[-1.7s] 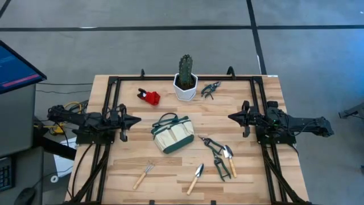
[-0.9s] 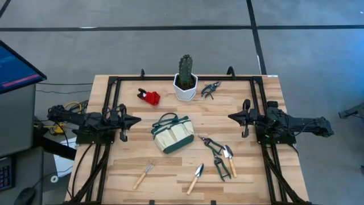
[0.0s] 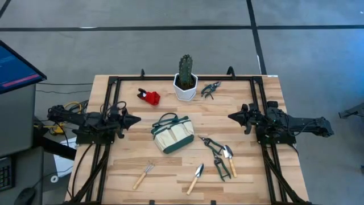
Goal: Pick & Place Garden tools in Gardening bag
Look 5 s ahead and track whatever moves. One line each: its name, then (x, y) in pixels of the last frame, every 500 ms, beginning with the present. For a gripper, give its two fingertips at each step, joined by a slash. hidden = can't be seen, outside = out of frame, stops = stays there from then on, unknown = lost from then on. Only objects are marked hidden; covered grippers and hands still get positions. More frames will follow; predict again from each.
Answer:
robot's left gripper: (141, 119)/(141, 119) (141, 118)/(141, 119) (141, 118)/(141, 118) (141, 118)/(141, 118) (140, 117)/(140, 118) (139, 116)/(139, 116) (142, 116)/(142, 116) (146, 115)/(146, 115) (149, 116)/(149, 116) (153, 113)/(153, 113) (154, 108)/(154, 108)
robot's right gripper: (228, 115)/(228, 115) (228, 115)/(228, 115) (228, 115)/(228, 115) (228, 115)/(228, 115) (229, 114)/(229, 114) (231, 111)/(231, 111) (233, 109)/(233, 109) (236, 105)/(236, 105) (216, 106)/(216, 106) (212, 104)/(212, 104) (212, 104)/(212, 104)

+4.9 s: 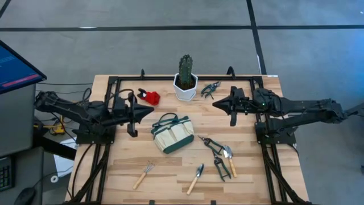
green and cream gardening bag: (173, 134) (173, 134) (173, 134) (173, 134) (173, 134) (173, 134) (173, 134) (173, 134) (173, 134) (173, 130) (169, 124)
robot's left gripper: (154, 108)/(154, 108) (156, 106)/(156, 106) (168, 116)/(168, 116) (160, 119)/(160, 119) (158, 117)/(158, 119) (155, 119)/(157, 124) (157, 118)/(160, 126) (160, 120)/(163, 127) (161, 120)/(162, 123) (161, 118)/(161, 118) (157, 113)/(158, 113)

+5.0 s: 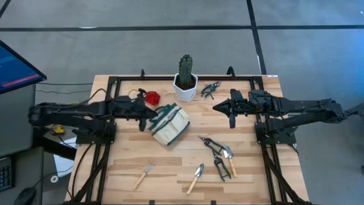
green and cream gardening bag: (169, 124) (156, 109) (164, 113) (169, 118) stops
robot's left gripper: (157, 113)/(158, 113) (154, 105)/(154, 105) (165, 120)/(165, 120) (167, 123)/(167, 123) (167, 123)/(168, 123) (169, 120)/(169, 123) (164, 115)/(164, 115) (147, 112)/(147, 112) (144, 127)/(144, 127) (145, 132)/(145, 132) (151, 134)/(151, 134)
robot's right gripper: (212, 107)/(212, 107) (213, 106)/(213, 106) (213, 106)/(213, 106) (213, 107)/(213, 107) (213, 107)/(213, 107) (213, 107)/(213, 107) (209, 110)/(209, 110) (205, 112)/(205, 112) (203, 107)/(203, 107) (192, 106)/(192, 106) (188, 105)/(188, 105)

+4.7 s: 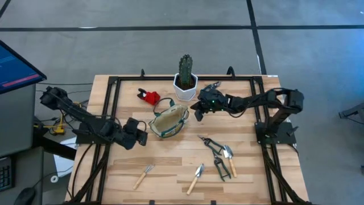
green and cream gardening bag: (169, 120) (170, 121) (170, 121) (175, 122) (180, 123) (184, 124) stops
robot's left gripper: (148, 133)/(148, 133) (151, 134)/(151, 134) (154, 129)/(154, 129) (158, 125)/(158, 125) (168, 128)/(168, 128) (170, 126)/(170, 126) (170, 126)/(170, 126) (166, 127)/(166, 127) (161, 118)/(161, 118) (163, 118)/(163, 118) (172, 121)/(172, 121)
robot's right gripper: (190, 107)/(190, 107) (183, 107)/(183, 107) (185, 114)/(185, 114) (191, 118)/(191, 118) (195, 123)/(195, 123) (199, 124)/(199, 124) (206, 124)/(206, 124) (209, 120)/(209, 120) (207, 125)/(207, 125) (203, 120)/(203, 120) (203, 119)/(203, 119)

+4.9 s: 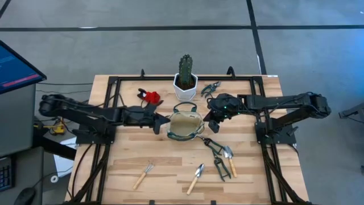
robot's left gripper: (171, 120)/(171, 120) (173, 122)/(173, 122) (176, 121)/(176, 121) (174, 115)/(174, 115) (174, 114)/(174, 114) (173, 110)/(173, 110) (172, 110)/(172, 110) (170, 114)/(170, 114) (169, 111)/(169, 111) (172, 113)/(172, 113) (168, 110)/(168, 110)
robot's right gripper: (203, 120)/(203, 120) (198, 121)/(198, 121) (193, 123)/(193, 123) (196, 128)/(196, 128) (199, 131)/(199, 131) (200, 132)/(200, 132) (199, 132)/(199, 132) (199, 132)/(199, 132) (199, 132)/(199, 132) (195, 127)/(195, 127) (198, 112)/(198, 112)

